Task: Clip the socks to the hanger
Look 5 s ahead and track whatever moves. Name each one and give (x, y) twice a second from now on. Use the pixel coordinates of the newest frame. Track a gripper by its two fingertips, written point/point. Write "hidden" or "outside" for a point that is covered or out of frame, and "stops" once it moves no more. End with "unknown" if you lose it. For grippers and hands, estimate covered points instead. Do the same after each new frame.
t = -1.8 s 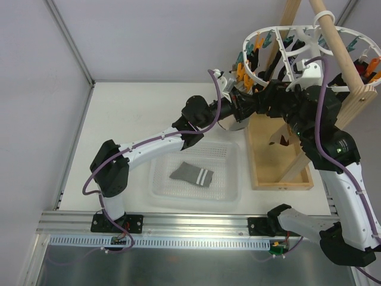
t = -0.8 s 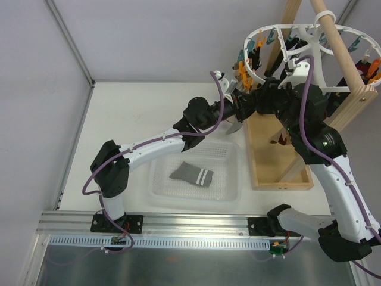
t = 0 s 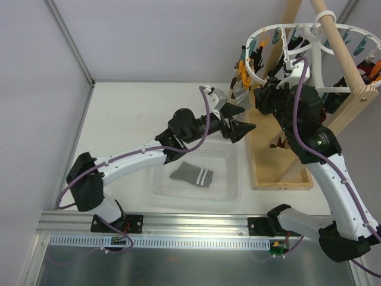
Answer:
grey sock with white stripes: (241, 108) (241, 112) (241, 116) stops
robot's left gripper: (245, 108)/(255, 123) (184, 133)/(201, 140) (171, 163)/(187, 166) (180, 161)/(192, 163) (196, 159)/(209, 167) (203, 171)/(215, 181) (203, 175)/(205, 176) (208, 162)/(209, 163) (204, 172)/(207, 175) (201, 174)/(208, 178) (197, 171)/(205, 176)
robot's right gripper: (256, 90)/(263, 90) (259, 90)/(265, 90) (260, 91)/(265, 91) (259, 92)/(264, 92) (260, 93)/(265, 93) (262, 95)/(267, 95) stops

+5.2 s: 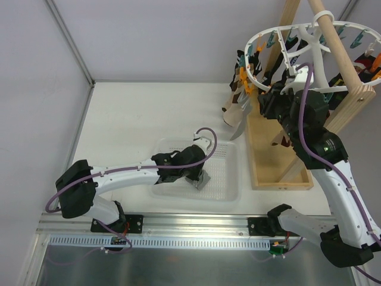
grey sock with white stripes: (198, 178) (198, 164) (196, 153) (189, 170) (194, 179) (195, 179) (197, 179) (203, 180) (204, 178) (200, 176) (190, 173)
robot's left gripper: (200, 171)/(202, 172) (198, 168)/(198, 168) (184, 137)/(185, 138) (202, 166)/(202, 166) (213, 176)/(214, 177) (208, 175)/(209, 175) (198, 166)/(213, 175) (189, 174)/(201, 186) (201, 180)/(210, 193) (207, 182)/(208, 183) (195, 165)/(198, 166)

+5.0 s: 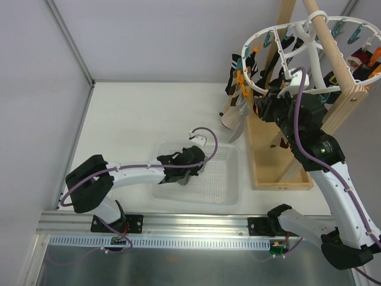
grey sock with white stripes: (190, 173) (189, 171) hidden (189, 167) (190, 167) (194, 167) (198, 168) (202, 169) (203, 167) (216, 157) (230, 137)
robot's left gripper: (196, 165)/(198, 165) (189, 166)/(202, 174) (183, 166)/(194, 177) (183, 162)/(194, 172) (190, 161)/(201, 171) (200, 164)/(209, 173) (209, 168)/(217, 176) (219, 170)/(220, 172) (208, 159)/(209, 159) (216, 144)/(217, 144) (234, 124)/(234, 125)

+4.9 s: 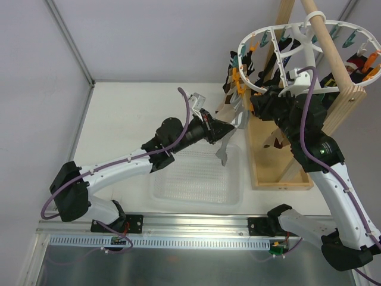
grey sock with white stripes: (230, 137) (230, 133) (234, 139) (234, 137) (235, 136) (235, 134) (237, 130) (239, 130) (240, 135) stops
robot's left gripper: (233, 125)/(233, 125) (234, 120)/(235, 120) (237, 119)/(238, 119) (238, 119)/(239, 119) (240, 120)/(240, 120) (240, 118)/(240, 118) (241, 117)/(241, 117) (242, 116)/(242, 116) (244, 120)/(244, 120) (244, 120)/(244, 120) (246, 123)/(246, 123)
robot's right gripper: (252, 97)/(257, 97) (253, 97)/(258, 97) (254, 96)/(259, 97) (255, 97)/(261, 97) (255, 96)/(261, 97) (257, 97)/(262, 97) (257, 97)/(262, 98) (260, 97)/(265, 98) stops

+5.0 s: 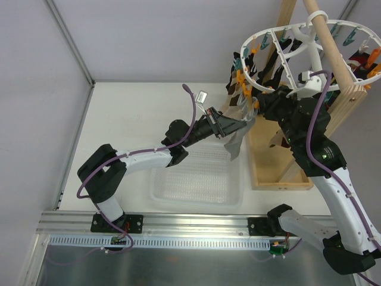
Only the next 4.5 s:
grey sock with white stripes: (240, 133) (242, 134) (243, 131) (243, 132) (246, 134) (253, 128) (253, 125) (258, 119) (255, 123) (257, 121)
robot's left gripper: (246, 123)/(246, 123) (246, 120)/(246, 120) (249, 118)/(249, 119) (249, 120)/(250, 120) (249, 121)/(250, 121) (225, 120)/(237, 127) (166, 133)/(185, 136) (147, 154)/(166, 155) (145, 158)/(165, 158) (144, 157)/(164, 158)
robot's right gripper: (260, 94)/(265, 95) (261, 96)/(265, 97) (260, 95)/(265, 96) (257, 95)/(266, 97) (252, 96)/(272, 99) (253, 109)/(276, 111) (239, 135)/(260, 133) (231, 159)/(248, 149) (234, 159)/(251, 149) (234, 158)/(251, 148)

